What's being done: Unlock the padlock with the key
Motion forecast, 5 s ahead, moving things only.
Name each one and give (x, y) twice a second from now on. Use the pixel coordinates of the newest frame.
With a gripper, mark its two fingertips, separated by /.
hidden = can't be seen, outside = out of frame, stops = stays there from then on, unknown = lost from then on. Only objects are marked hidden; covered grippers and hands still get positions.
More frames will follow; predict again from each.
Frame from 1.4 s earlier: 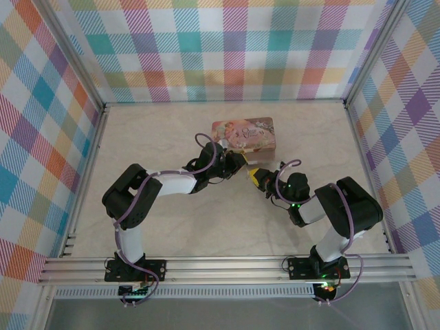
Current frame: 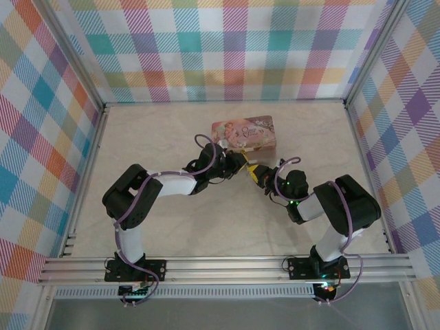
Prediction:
pink illustrated tin box: (244, 140) (244, 139) (244, 138) (244, 137) (242, 137) (241, 139) (244, 147) stops
small padlock: (246, 161) (246, 160) (247, 159) (247, 159) (246, 159) (245, 161) (245, 170) (245, 172) hidden hidden hidden
small silver key: (248, 167) (248, 166) (249, 165) (249, 164) (248, 163) (247, 165) (246, 176) (245, 179) hidden hidden hidden
robot's left gripper: (247, 161)/(248, 160) (247, 160)/(247, 159) (247, 158)/(248, 157) (248, 158)/(248, 157) (247, 158)/(248, 157) (245, 161)/(246, 160) (245, 172)/(246, 171) stops
robot's right gripper: (251, 167)/(251, 167) (250, 166)/(250, 166) (251, 163)/(251, 164) (251, 163)/(251, 163) (250, 161)/(250, 161) (249, 163)/(248, 165) (257, 171)/(256, 175) (252, 177)/(252, 180) (246, 180)/(246, 181) (244, 179)/(244, 179) (245, 180)/(246, 183)

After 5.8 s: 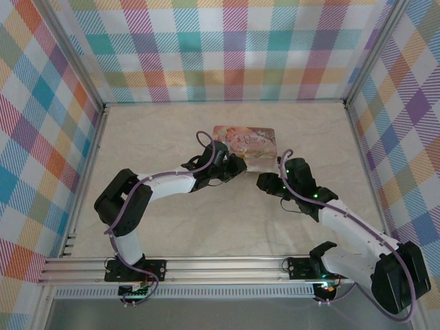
pink illustrated tin box: (244, 148) (244, 148) (244, 148) (244, 148) (244, 149) (245, 149) (245, 149) (246, 151) (246, 151) (249, 152) (253, 151)
robot's left gripper: (245, 167)/(246, 166) (245, 167)/(246, 166) (245, 168)/(247, 167) (245, 168)/(247, 167) (245, 167)/(246, 166) (242, 171)/(246, 168) (233, 181)/(239, 176) (217, 171)/(223, 166) (204, 165)/(211, 159) (215, 167)/(222, 161) (220, 163)/(226, 157)
robot's right gripper: (257, 180)/(264, 181) (245, 179)/(254, 178) (244, 176)/(252, 174) (243, 177)/(251, 175) (245, 175)/(246, 175) (244, 176)/(244, 176) (245, 186)/(245, 186) (246, 187)/(247, 187) (244, 186)/(244, 186) stops

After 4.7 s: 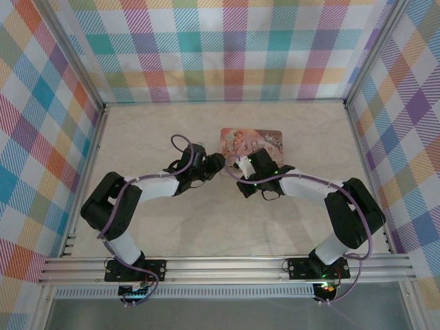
robot's left gripper: (220, 168)/(226, 161) (219, 159)/(225, 153) (214, 157)/(221, 151) (212, 160)/(218, 154) (212, 161)/(218, 155) (211, 161)/(217, 154) (216, 166)/(222, 160) (217, 174)/(224, 168) (217, 174)/(225, 168) (212, 182)/(228, 172) (203, 186)/(222, 179)
robot's right gripper: (239, 185)/(239, 185) (244, 186)/(244, 186) (248, 187)/(249, 187) (254, 188)/(255, 188) (257, 187)/(258, 187) (260, 183)/(260, 183) (260, 181)/(260, 181) (258, 179)/(258, 178) (256, 179)/(256, 179) (254, 177)/(254, 176) (274, 168)/(274, 168)

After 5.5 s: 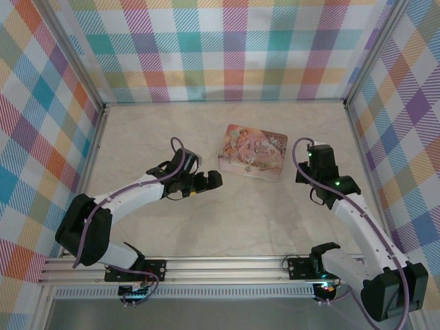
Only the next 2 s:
robot's left gripper: (199, 189)/(220, 183) (200, 189)/(220, 184) (199, 189)/(220, 183) (195, 187)/(216, 182) (154, 167)/(179, 162)
robot's right gripper: (306, 167)/(307, 167) (310, 170)/(310, 170) (315, 179)/(316, 180) (315, 175)/(327, 182) (302, 164)/(325, 172)

